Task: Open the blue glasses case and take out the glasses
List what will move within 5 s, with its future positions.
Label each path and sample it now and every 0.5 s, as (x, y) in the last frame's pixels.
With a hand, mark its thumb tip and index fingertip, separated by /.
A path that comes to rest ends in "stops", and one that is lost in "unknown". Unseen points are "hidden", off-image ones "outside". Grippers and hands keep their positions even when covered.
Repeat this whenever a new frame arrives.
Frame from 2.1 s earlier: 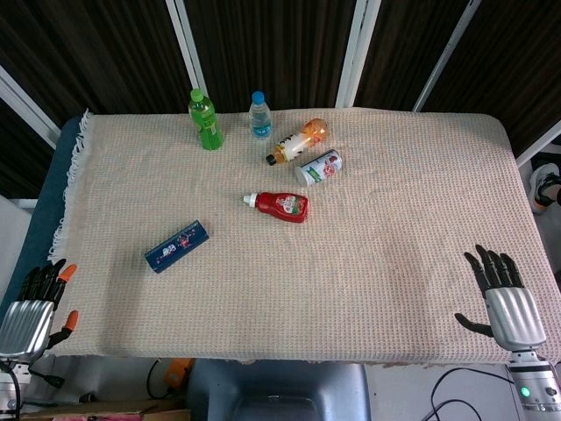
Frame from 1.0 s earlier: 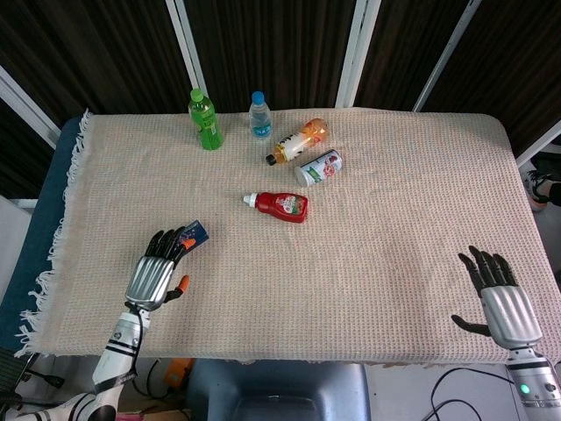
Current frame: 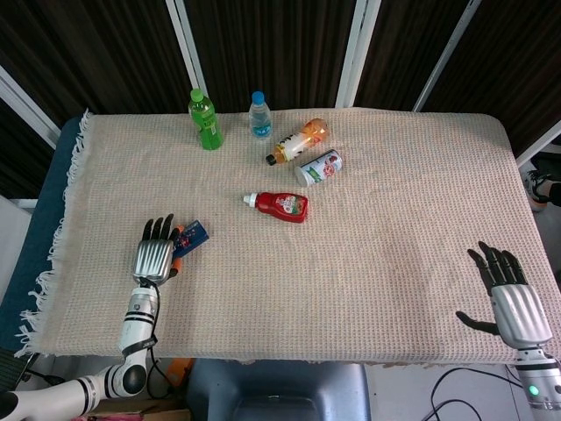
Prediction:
blue glasses case: (176, 246) (176, 246) (177, 246) (176, 246) (170, 242) (171, 240) (171, 240) (168, 243) (159, 263) (166, 278) (177, 288)
wire-frame glasses: hidden hidden hidden hidden (171, 252) (171, 252) (171, 252) (169, 254) (168, 265) (176, 275) (185, 278)
left robot hand: (178, 259)/(181, 226) (174, 257)/(175, 230) (174, 255)/(177, 232) (169, 249)/(171, 225) (153, 235)/(153, 202) (166, 240)/(171, 219) (142, 259)/(153, 249) (138, 269)/(147, 259) (151, 295)/(163, 281) (171, 314)/(185, 296) (192, 308)/(207, 289)
right robot hand: (457, 313)/(468, 250) (459, 311)/(472, 249) (459, 311)/(472, 249) (459, 312)/(471, 249) (458, 312)/(471, 249) (455, 316)/(466, 253) (453, 318)/(463, 255) (452, 320)/(460, 257) stops

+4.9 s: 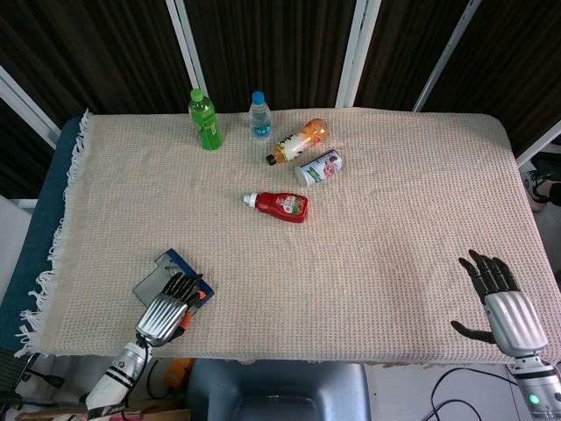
blue glasses case: (174, 288) (188, 290) (190, 288) (190, 287) (190, 287) (190, 287) (190, 288) (188, 288) (188, 283) (182, 270) (181, 261)
wire-frame glasses: (182, 280) (191, 275) (192, 271) (192, 270) (192, 270) (192, 270) (191, 271) (190, 271) (189, 266) (183, 254) (180, 246)
left robot hand: (188, 313)/(203, 295) (203, 294)/(217, 275) (204, 283)/(216, 263) (194, 268)/(200, 246) (191, 268)/(197, 250) (190, 268)/(196, 252) (189, 266)/(194, 251) (189, 265)/(194, 250) (189, 260)/(193, 246) (181, 249)/(185, 236) (179, 240)/(182, 227)

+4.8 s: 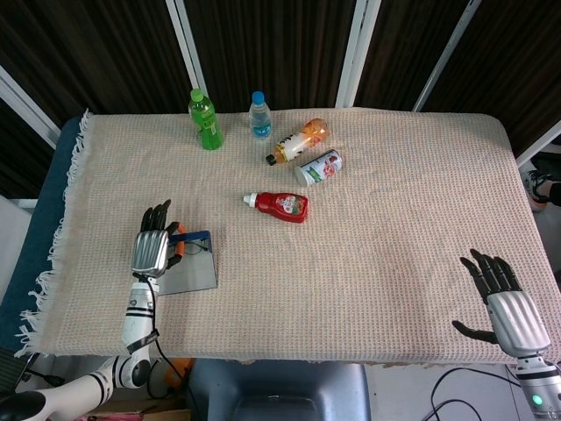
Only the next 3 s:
blue glasses case: (182, 263) (177, 257) (179, 253) (173, 239) (167, 226) stops
wire-frame glasses: (182, 248) (176, 243) (177, 246) (176, 261) (174, 274) stops
left robot hand: (181, 242)/(184, 230) (174, 235)/(177, 223) (176, 232)/(179, 219) (168, 220)/(171, 206) (162, 211)/(164, 196) (165, 228)/(161, 191) (115, 297)/(119, 253)
right robot hand: (453, 322)/(461, 259) (454, 321)/(463, 257) (454, 321)/(464, 257) (457, 318)/(468, 254) (459, 316)/(471, 253) (454, 318)/(464, 255) (442, 324)/(444, 261)

